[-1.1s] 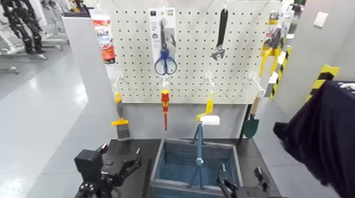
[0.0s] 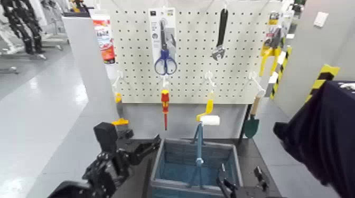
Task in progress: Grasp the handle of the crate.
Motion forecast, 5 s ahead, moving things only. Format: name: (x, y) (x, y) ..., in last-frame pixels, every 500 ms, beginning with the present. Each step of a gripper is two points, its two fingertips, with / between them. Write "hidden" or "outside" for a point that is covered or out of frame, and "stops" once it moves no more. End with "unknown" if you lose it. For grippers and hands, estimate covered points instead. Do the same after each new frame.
robot's left gripper: (133, 133)/(159, 137) (152, 134)/(173, 131) (166, 140)/(181, 129) (181, 146)/(192, 130) (188, 151)/(197, 132) (194, 151)/(200, 131) (201, 146)/(204, 132) (204, 140)/(204, 139) (204, 141)/(204, 140) (208, 141)/(208, 140) (207, 145)/(207, 144)
robot's right gripper: (221, 169)/(256, 170) (221, 168)/(256, 169) (221, 167)/(256, 169) (220, 167)/(255, 168) (218, 165)/(252, 167) (216, 164)/(250, 165) (214, 163)/(249, 164) (213, 162)/(248, 163) (215, 163)/(249, 164) (218, 165)/(253, 166) (220, 166)/(255, 167)

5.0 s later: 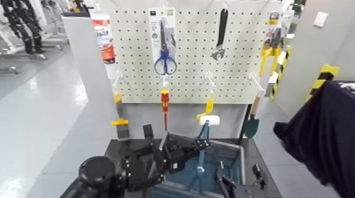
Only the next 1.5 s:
blue-grey crate with handle: (199, 168) (196, 170) (193, 173) (191, 174)
robot's left gripper: (207, 145)/(207, 144) (202, 150)/(202, 149) (197, 153)/(197, 152) (197, 152)/(197, 151)

